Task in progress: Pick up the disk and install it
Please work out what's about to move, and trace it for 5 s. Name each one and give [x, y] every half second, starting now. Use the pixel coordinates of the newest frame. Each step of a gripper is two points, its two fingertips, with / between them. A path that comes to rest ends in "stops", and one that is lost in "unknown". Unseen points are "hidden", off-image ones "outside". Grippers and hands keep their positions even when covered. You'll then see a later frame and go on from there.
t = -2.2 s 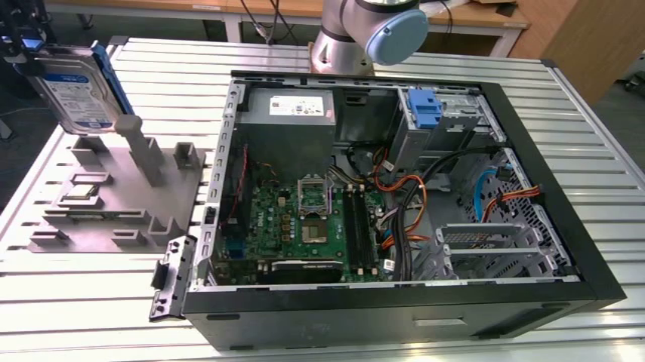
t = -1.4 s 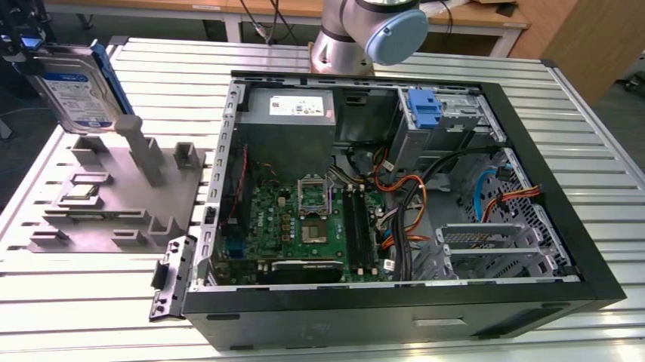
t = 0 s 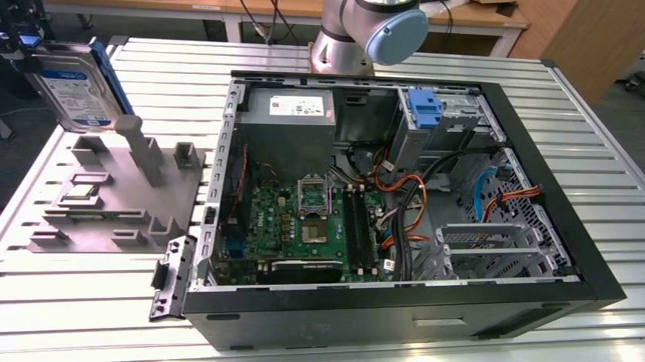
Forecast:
gripper: [44, 59]/[33, 71] [43, 58]/[33, 70] [42, 57]/[32, 69] [42, 56]/[31, 68] [41, 55]/[30, 67] [40, 54]/[30, 66] [40, 53]/[29, 65] [38, 51]/[28, 63] stops

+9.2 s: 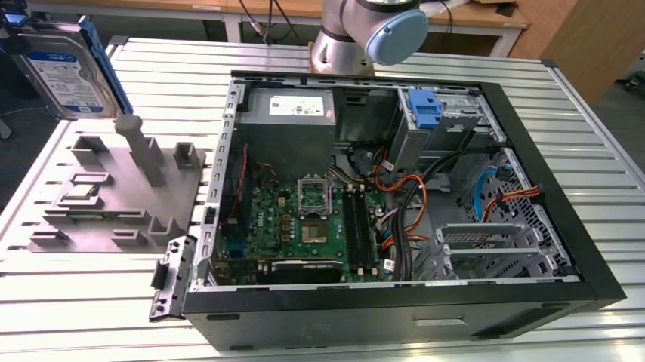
hard disk in blue caddy: [71, 70] [70, 69] [69, 68] [68, 66] [67, 65] [66, 64] [65, 62] [64, 60] stops
gripper: [32, 40]/[20, 52] [31, 39]/[19, 51] [30, 37]/[18, 49] [29, 36]/[17, 48] [28, 34]/[16, 46] [26, 32]/[14, 43] [25, 31]/[14, 42] [24, 28]/[12, 40] [23, 26]/[11, 38] stops

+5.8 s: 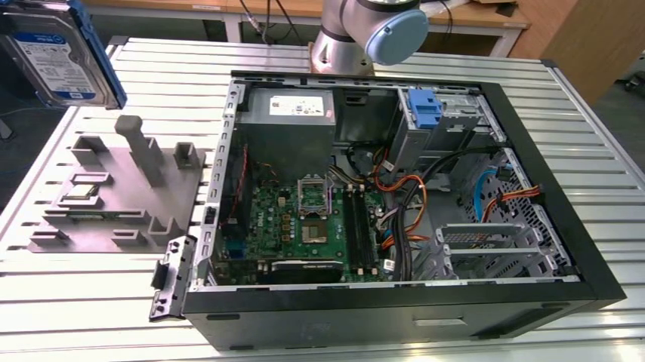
hard disk in blue caddy: [61, 54] [60, 53] [59, 52] [58, 50] [58, 50] [57, 48] [55, 46] [53, 43] stops
gripper: [19, 21]/[7, 33] [19, 20]/[6, 31] [18, 19]/[5, 30] [17, 17]/[5, 29] [16, 16]/[4, 28] [15, 15]/[2, 26] [14, 12]/[1, 24] [12, 9]/outside [10, 7]/outside stops

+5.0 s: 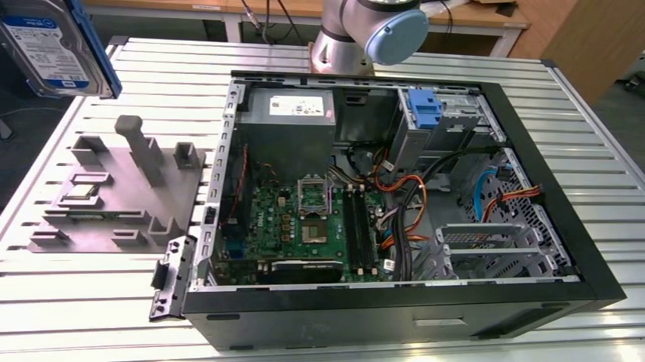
hard disk in blue caddy: [51, 40] [51, 39] [50, 38] [49, 36] [49, 35] [48, 33] [46, 31] stops
gripper: [9, 5]/outside [8, 4]/outside [7, 2]/outside [6, 0]/outside outside outside outside outside stops

